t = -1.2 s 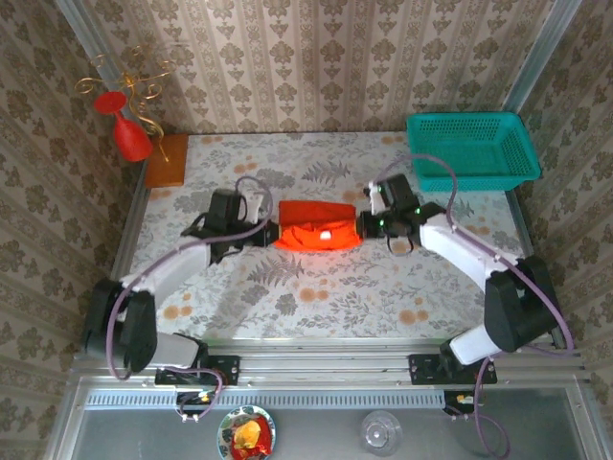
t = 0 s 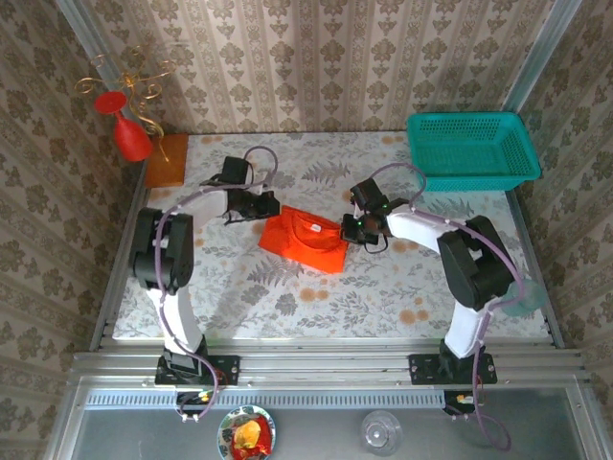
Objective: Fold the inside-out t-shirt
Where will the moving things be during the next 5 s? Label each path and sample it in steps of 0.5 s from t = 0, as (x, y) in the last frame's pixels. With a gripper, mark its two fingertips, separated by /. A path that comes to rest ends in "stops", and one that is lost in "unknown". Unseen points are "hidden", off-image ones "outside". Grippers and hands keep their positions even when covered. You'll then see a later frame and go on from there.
orange t-shirt: (304, 240) (305, 244) (306, 249) (305, 243) (302, 244) (301, 244) (301, 246) (301, 245) (301, 245) (294, 243) (259, 233)
robot's left gripper: (279, 212)/(280, 211) (279, 229)/(280, 228) (276, 231)/(277, 231) (288, 215)/(289, 214) (271, 229)/(274, 228) (254, 219)/(264, 216) (262, 259)/(269, 256) (255, 239)/(269, 236) (256, 247)/(269, 244) (264, 247)/(272, 246) (246, 243)/(247, 243)
robot's right gripper: (344, 238)/(345, 238) (343, 243)/(344, 243) (340, 248)/(341, 248) (346, 246)/(347, 247) (343, 233)/(349, 234) (332, 236)/(342, 238) (323, 254)/(332, 258) (322, 240)/(331, 243) (328, 243)/(337, 246) (330, 244)/(339, 247) (335, 246)/(344, 249)

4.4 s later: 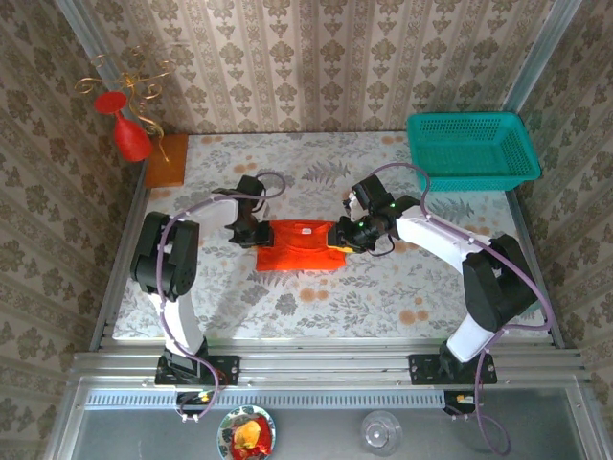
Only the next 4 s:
orange t-shirt: (301, 245) (266, 235) (232, 225) (197, 215) (177, 208) stops
red plastic goblet: (125, 128) (125, 128) (125, 128) (125, 128) (121, 129) (126, 106) (123, 119) (136, 118) (142, 117)
robot's left gripper: (260, 246)/(270, 246) (257, 245)/(258, 245) (201, 223)/(202, 223) (164, 208)/(164, 208) (144, 206)/(146, 207) (130, 190)/(144, 190) (139, 177)/(176, 173) (177, 219)/(211, 216) (181, 229)/(215, 229)
robot's right gripper: (330, 244)/(339, 247) (333, 246)/(343, 249) (341, 246)/(350, 248) (348, 252)/(357, 255) (349, 254)/(358, 257) (353, 250)/(365, 253) (380, 231)/(414, 234) (416, 220)/(452, 225) (416, 216)/(451, 219)

